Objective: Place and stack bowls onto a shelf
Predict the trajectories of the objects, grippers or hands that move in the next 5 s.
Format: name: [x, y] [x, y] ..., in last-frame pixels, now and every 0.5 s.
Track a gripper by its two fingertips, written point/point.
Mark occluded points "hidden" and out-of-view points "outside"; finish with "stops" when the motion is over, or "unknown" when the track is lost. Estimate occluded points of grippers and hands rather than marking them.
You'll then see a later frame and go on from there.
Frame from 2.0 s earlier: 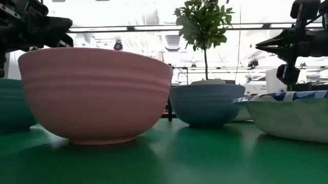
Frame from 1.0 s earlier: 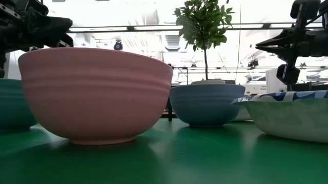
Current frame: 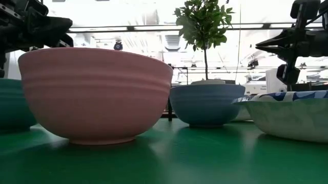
robot's left gripper: [69, 22]/[69, 22] [69, 22]/[69, 22] [67, 6]/[67, 6] [75, 6]/[75, 6] [78, 9]/[78, 9] outside outside stops
robot's right gripper: [257, 53]/[257, 53] [252, 55]/[252, 55] [252, 55]/[252, 55] [250, 45]/[250, 45] [241, 39]/[241, 39] [219, 40]/[219, 40] [189, 51]/[189, 51] [151, 68]/[151, 68] [148, 109]/[146, 107] [147, 109]/[147, 109] [140, 43]/[140, 43]

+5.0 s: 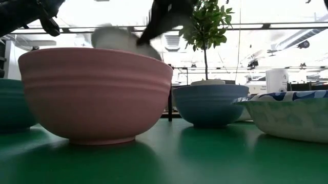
green bowl: [6, 105] [6, 105] [6, 105] [6, 105] [6, 105] [6, 105] [6, 105] [6, 105] [26, 78] [50, 44] [75, 10]
white patterned paper bowl: [127, 50] [133, 27] [135, 52] hidden hidden hidden hidden hidden hidden hidden hidden
robot's left gripper: outside outside outside outside outside [96, 16]/[96, 16] [21, 71]/[20, 70] [43, 77]/[35, 75] [40, 96]/[35, 95] [35, 83]/[34, 83] [81, 18]/[81, 18]
robot's right gripper: [140, 43]/[140, 43] [133, 15]/[133, 15] [136, 54]/[136, 54] [138, 56]/[141, 52] [157, 43]/[158, 42] [186, 25]/[186, 26] [207, 10]/[206, 12] [207, 15]/[204, 17] stops

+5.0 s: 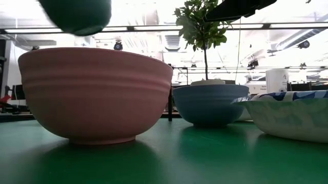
pink bowl: [96, 95] [96, 95] [96, 95] [96, 95] [96, 95] [96, 95] [96, 95] [96, 95] [96, 95] [96, 95] [97, 82]
robot's left gripper: [81, 18]/[81, 18] [81, 43]/[81, 43] [83, 57]/[83, 57] [81, 60]/[81, 60] [81, 60]/[83, 60] [83, 54]/[86, 53] [105, 8]/[106, 4] outside [88, 34]/[83, 25] [100, 63]/[95, 56] [102, 84]/[100, 83]

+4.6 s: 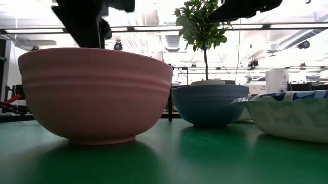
pink bowl: [96, 95] [97, 79] [98, 63] [98, 47] [97, 39] [95, 31] [97, 41] [98, 47] [98, 49] [94, 53] [88, 59]
robot's left gripper: [101, 69]/[98, 64] [102, 85]/[100, 84] [104, 84]/[104, 84] [105, 37]/[105, 37] [90, 15]/[90, 15] [82, 22]/[82, 22] [86, 34]/[86, 34] [86, 36]/[86, 36] [86, 39]/[86, 39] stops

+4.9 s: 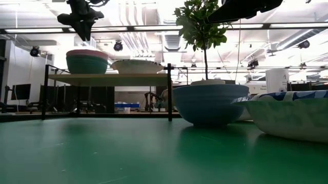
robot's left gripper: [84, 40]/[87, 40] [95, 37]/[98, 36] [112, 30]/[114, 29] [105, 40]/[106, 40] [110, 53]/[111, 53] [108, 51]/[110, 51] [102, 53]/[104, 53] [102, 49]/[104, 49] [93, 45]/[94, 44] [93, 49]/[94, 49] [91, 52]/[92, 52]

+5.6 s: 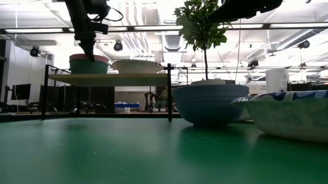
white patterned paper bowl: [243, 111] [243, 111] [243, 111] [243, 111] [243, 111] [243, 111] [243, 111] [243, 111] [237, 94] [200, 46] [156, 15]
robot's left gripper: [93, 60]/[93, 60] [91, 56]/[91, 56] [92, 56]/[93, 55] [100, 26]/[102, 20] outside outside outside outside outside outside [96, 3]/outside
robot's right gripper: [208, 20]/[205, 21] [208, 20]/[205, 21] [208, 20]/[205, 21] [206, 15]/[204, 18] [221, 48]/[224, 52] [261, 86]/[255, 85] [252, 103]/[248, 101] [248, 104]/[247, 103] [243, 86]/[243, 86] [213, 16]/[213, 16] [162, 4]/[162, 4]

